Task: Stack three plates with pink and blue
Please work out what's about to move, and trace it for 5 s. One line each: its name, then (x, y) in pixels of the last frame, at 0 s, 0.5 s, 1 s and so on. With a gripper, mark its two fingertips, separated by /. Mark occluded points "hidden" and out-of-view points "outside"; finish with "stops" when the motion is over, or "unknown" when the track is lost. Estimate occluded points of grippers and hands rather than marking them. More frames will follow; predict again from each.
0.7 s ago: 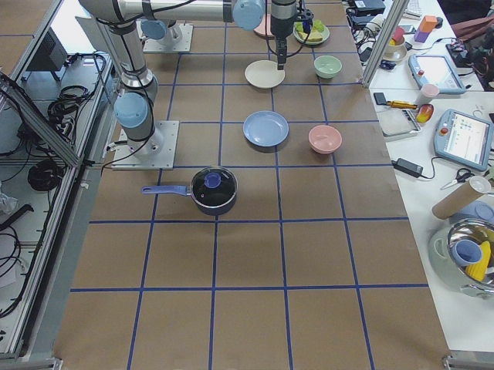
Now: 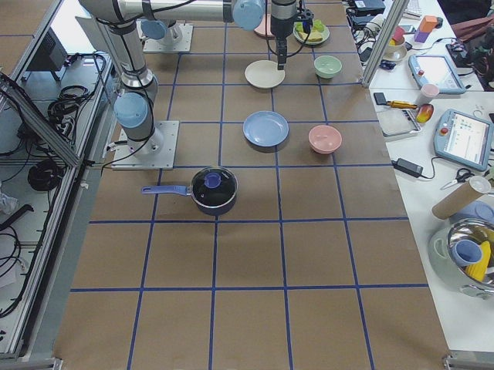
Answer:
blue plate: (266, 129) (266, 129) (266, 129) (266, 129) (266, 129) (266, 129) (266, 129) (272, 129) (275, 129) (279, 128) (283, 126)
pink plate: (269, 25) (269, 25) (269, 25) (269, 25) (269, 26) (270, 26) (270, 26) (269, 25) (266, 39) (262, 54) (263, 64)
left gripper: outside outside outside (278, 29)/(279, 25) (277, 31)/(278, 27) (275, 34)/(276, 30) (273, 36)/(275, 33) (272, 34)/(273, 32) (269, 49)/(270, 47) (266, 64)/(268, 62) (266, 76)/(268, 73)
right gripper: (280, 70)/(282, 66) (279, 85)/(281, 81) (276, 106)/(279, 102) (272, 139)/(274, 134) (271, 151)/(273, 146) (272, 152)/(274, 146) (273, 153)/(274, 147) (274, 152)/(275, 148) (277, 151)/(278, 147) (280, 149)/(280, 146) (283, 148)/(283, 144)

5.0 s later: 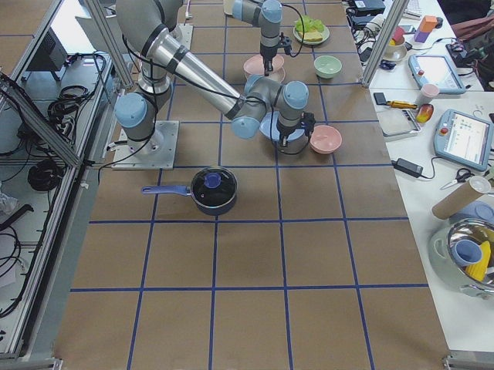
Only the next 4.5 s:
blue plate: (283, 126) (282, 111) (281, 96) (281, 82) (276, 78) (271, 75) (266, 72) stops
left gripper: (266, 76)/(268, 73) (267, 54)/(269, 51) (268, 33)/(270, 29) (269, 11)/(271, 7) (269, 10)/(271, 6) (269, 10)/(271, 6) (269, 10)/(271, 6) outside outside outside
right gripper: (283, 148)/(283, 144) (281, 132)/(282, 128) (280, 116)/(281, 112) (279, 100)/(279, 96) (275, 94)/(276, 91) (272, 90)/(273, 86) (268, 85)/(270, 81) (270, 79)/(271, 75) (273, 73)/(274, 68) (275, 67)/(276, 62)

